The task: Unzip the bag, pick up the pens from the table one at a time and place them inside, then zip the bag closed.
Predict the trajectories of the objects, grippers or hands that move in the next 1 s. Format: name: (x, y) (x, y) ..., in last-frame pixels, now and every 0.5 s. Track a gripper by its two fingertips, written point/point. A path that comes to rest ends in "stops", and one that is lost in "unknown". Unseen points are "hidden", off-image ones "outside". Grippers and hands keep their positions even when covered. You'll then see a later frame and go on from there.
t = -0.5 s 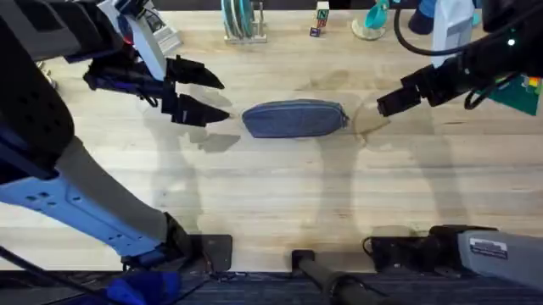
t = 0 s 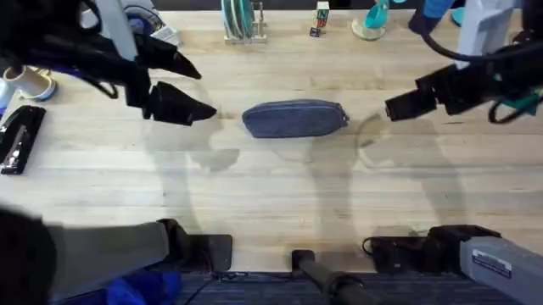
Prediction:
robot's left gripper: (202, 77)/(215, 105) (186, 93)/(212, 126) (180, 107)/(218, 151)
robot's right gripper: (390, 108)/(430, 93) (407, 122)/(453, 106) (417, 131)/(467, 113)

